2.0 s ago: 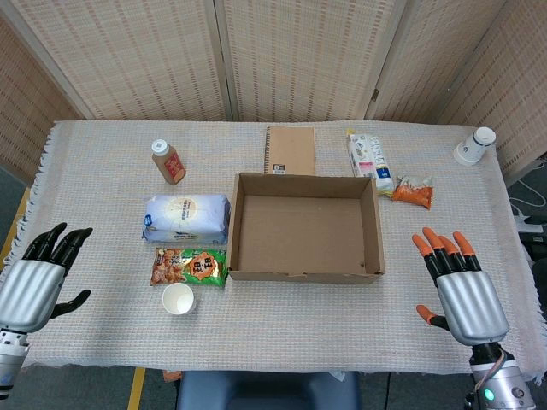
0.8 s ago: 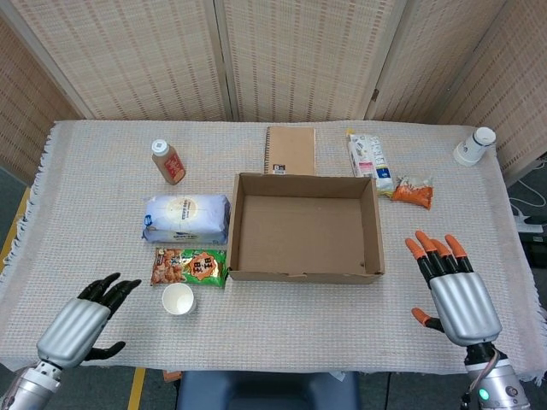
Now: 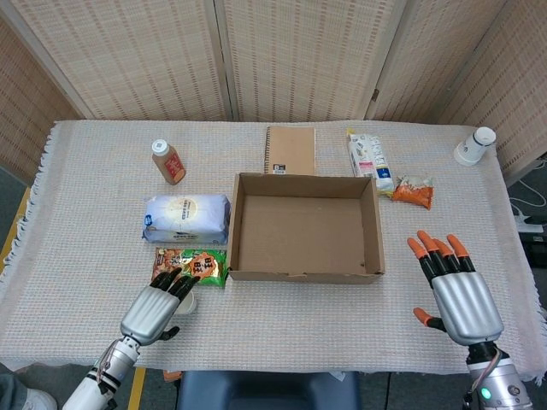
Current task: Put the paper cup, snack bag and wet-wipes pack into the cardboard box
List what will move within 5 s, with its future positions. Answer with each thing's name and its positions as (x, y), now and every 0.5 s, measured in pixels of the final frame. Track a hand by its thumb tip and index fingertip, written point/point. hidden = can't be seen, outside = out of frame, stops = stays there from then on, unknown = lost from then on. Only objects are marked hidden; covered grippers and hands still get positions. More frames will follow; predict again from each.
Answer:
white paper cup: (179, 300) (179, 300) (179, 300) (178, 304) (168, 302) (175, 255) (256, 234) (308, 242) (296, 258) (273, 252) (256, 240)
left robot hand: (178, 329)/(199, 278) (177, 326)/(197, 278) (181, 323)/(199, 283) (185, 320)/(195, 293) (176, 316)/(185, 290) (182, 269)/(192, 240) (262, 248)/(274, 221) (291, 245)/(317, 193) (227, 240)/(245, 181) (152, 282)/(160, 229) (165, 304)/(176, 265)
right robot hand: (416, 310)/(409, 240) (417, 309)/(411, 239) (418, 308)/(412, 238) (419, 308)/(413, 237) (420, 307)/(415, 236) (420, 306)/(417, 235) (426, 303)/(424, 231) (428, 304)/(427, 231) (428, 305)/(428, 232) (428, 307)/(427, 233) (425, 309)/(422, 236)

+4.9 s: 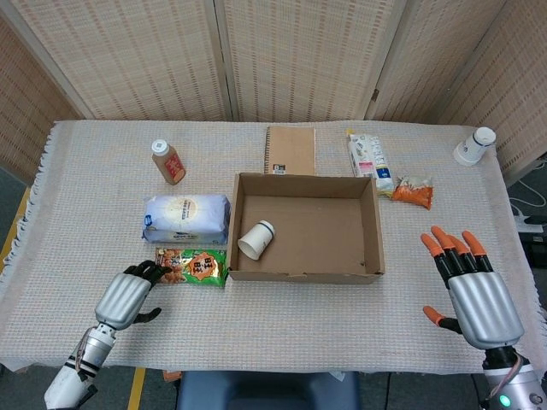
green and orange snack bag: (189, 266) (189, 266) (189, 266) (190, 266) (184, 266) (178, 252) (254, 243) (295, 237) (293, 245) (294, 251) (294, 251)
left robot hand: (160, 309)/(171, 270) (177, 293)/(188, 254) (183, 284)/(192, 248) (183, 284)/(189, 255) (165, 278)/(171, 259) (155, 266)/(162, 243) (232, 253)/(244, 228) (281, 244)/(300, 204) (238, 222)/(255, 168) (165, 224)/(176, 172) (175, 243)/(186, 191)

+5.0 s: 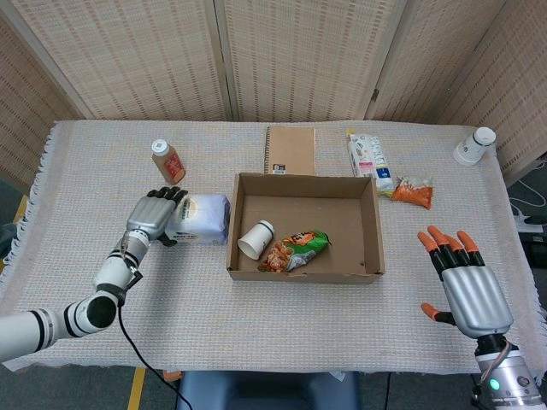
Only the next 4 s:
pale blue wet-wipes pack: (186, 219) (186, 219) (185, 219) (180, 217) (177, 190) (243, 188) (301, 209) (322, 215) (325, 216)
left robot hand: (175, 243)/(186, 191) (184, 238)/(196, 189) (174, 237)/(183, 196) (164, 233)/(170, 196) (158, 210)/(163, 167) (217, 210)/(231, 163) (275, 228)/(292, 181) (259, 209)/(277, 154) (166, 210)/(177, 151)

